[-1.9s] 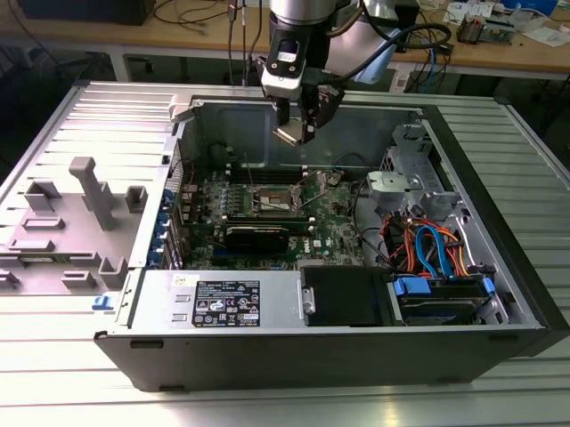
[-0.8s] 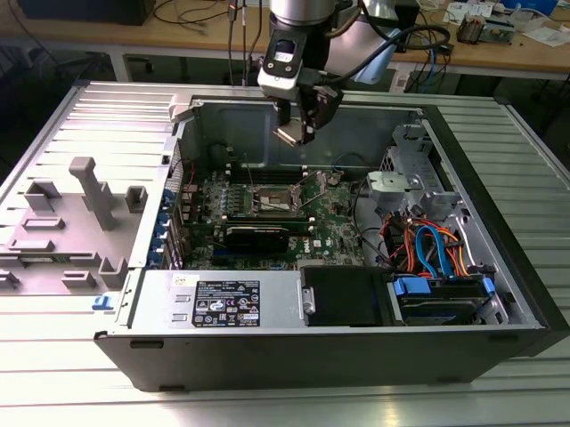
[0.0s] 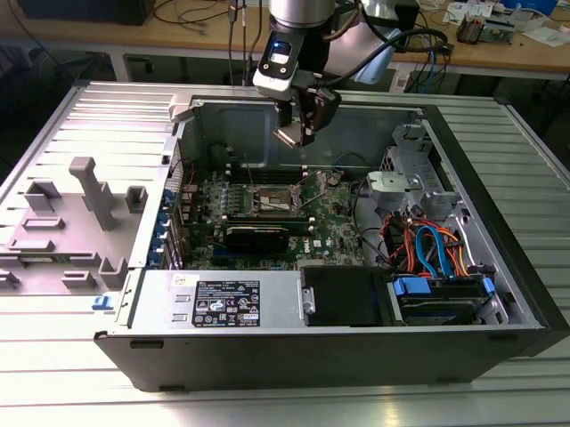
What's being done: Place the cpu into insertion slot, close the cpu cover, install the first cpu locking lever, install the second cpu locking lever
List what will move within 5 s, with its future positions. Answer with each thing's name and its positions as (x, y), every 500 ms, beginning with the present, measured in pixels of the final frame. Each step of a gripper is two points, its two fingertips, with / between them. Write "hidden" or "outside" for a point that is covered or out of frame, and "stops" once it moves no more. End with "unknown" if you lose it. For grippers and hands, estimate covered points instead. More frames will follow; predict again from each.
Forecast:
square silver CPU chip: (294, 134) (294, 134) (294, 135) (294, 136) (294, 138) (293, 141) (293, 143) (293, 145) (293, 149) stops
gripper: (305, 143)/(286, 128) (305, 143)/(286, 128) (305, 143)/(286, 128) (304, 145)/(288, 129) (304, 146)/(289, 130) (303, 149)/(289, 133) (302, 153)/(289, 136) (301, 156)/(290, 139) (299, 160)/(292, 142) stops

